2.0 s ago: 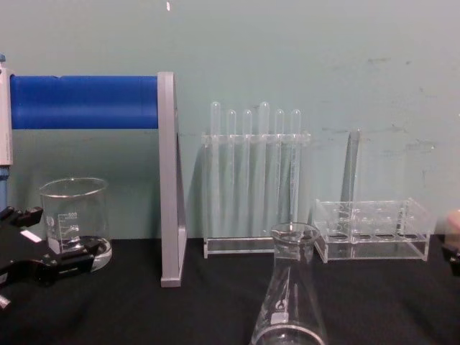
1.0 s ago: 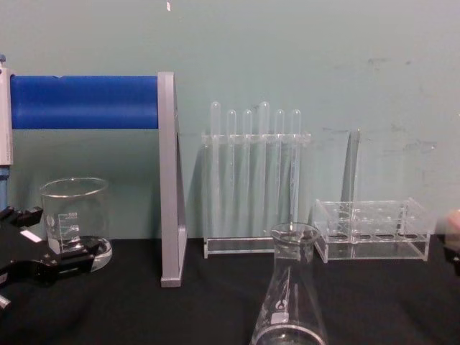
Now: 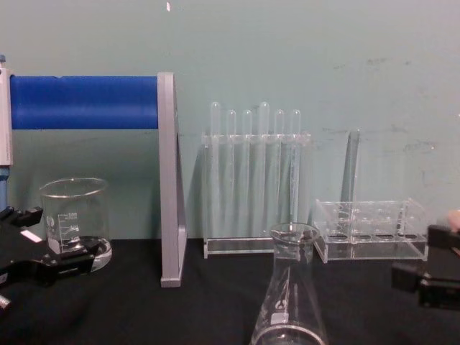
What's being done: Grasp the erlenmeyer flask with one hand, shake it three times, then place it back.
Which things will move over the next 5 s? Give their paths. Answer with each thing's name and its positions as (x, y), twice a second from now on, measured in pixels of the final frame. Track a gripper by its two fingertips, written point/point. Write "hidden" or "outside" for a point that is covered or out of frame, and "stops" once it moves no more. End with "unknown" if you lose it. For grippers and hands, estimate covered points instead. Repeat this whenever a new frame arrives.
robot's right gripper: (397, 270)/(433, 232) (348, 282)/(378, 244) (309, 278)/(340, 241) (286, 274)/(317, 240) (277, 273)/(309, 239) (272, 273)/(304, 239) (271, 274)/(302, 239) (271, 274)/(303, 239) (271, 274)/(303, 239) (274, 268)/(297, 243) (279, 263)/(294, 248)

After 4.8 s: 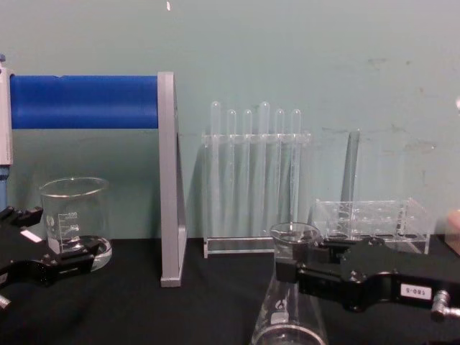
glass erlenmeyer flask: (290, 312) (290, 312) (292, 291) (322, 233) (378, 202) (374, 205) (328, 211) (299, 214) (287, 215) (343, 208) (399, 201)
robot's right gripper: (279, 263)/(294, 247) (280, 263)/(294, 248) (275, 254)/(290, 240) (313, 174)/(334, 167) (386, 143)/(411, 140) (412, 149)/(438, 146) (330, 157)/(354, 151) (220, 177)/(244, 167) (292, 157)/(316, 149) (432, 143)/outside (437, 143)/outside

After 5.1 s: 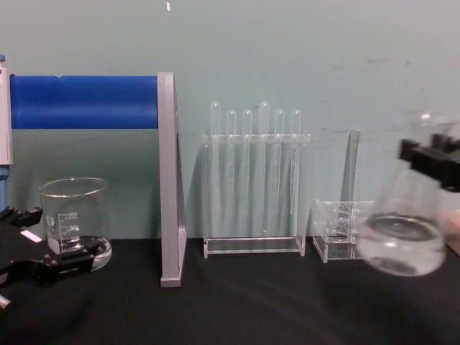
glass erlenmeyer flask: (410, 199) (301, 218) (273, 220) (380, 203) (451, 208) (391, 213) (279, 231) (315, 217) (384, 205) (458, 207) (370, 213)
robot's right gripper: (411, 146)/(439, 140) (262, 169)/(286, 159) (241, 168)/(265, 158) (380, 148)/(405, 142) outside (390, 159)/(414, 153) (250, 180)/(273, 169) (255, 171)/(277, 162) (383, 151)/(408, 146) outside (373, 162)/(396, 156)

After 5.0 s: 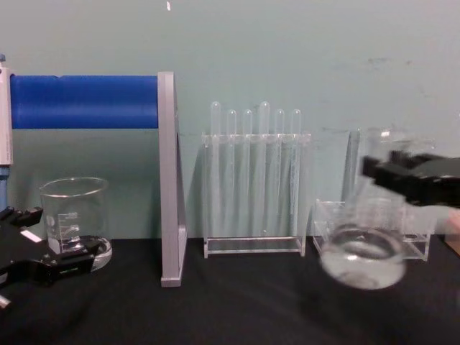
glass erlenmeyer flask: (370, 213) (298, 239) (294, 248) (290, 257) (284, 269) (277, 282) (274, 290) (274, 296) (276, 299) (277, 302) (277, 304)
robot's right gripper: (373, 162)/(396, 156) (291, 184)/(313, 175) (283, 193)/(304, 182) (282, 202)/(301, 191) (275, 215)/(293, 203) (266, 230)/(284, 217) (263, 238)/(280, 224) (261, 245)/(279, 231) (263, 249)/(281, 234) (264, 252)/(282, 238) (264, 256)/(281, 241)

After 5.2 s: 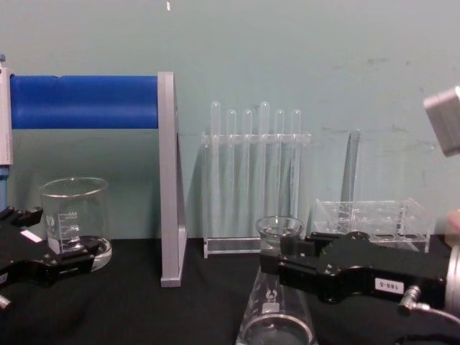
robot's right gripper: (264, 256)/(281, 241) (264, 257)/(281, 242) (264, 257)/(282, 242) (258, 263)/(286, 239) (254, 268)/(292, 235) (254, 267)/(292, 234) (290, 288)/(326, 251) (371, 267)/(412, 239) (379, 232)/(429, 219) (354, 253)/(403, 242) (351, 255)/(400, 244)

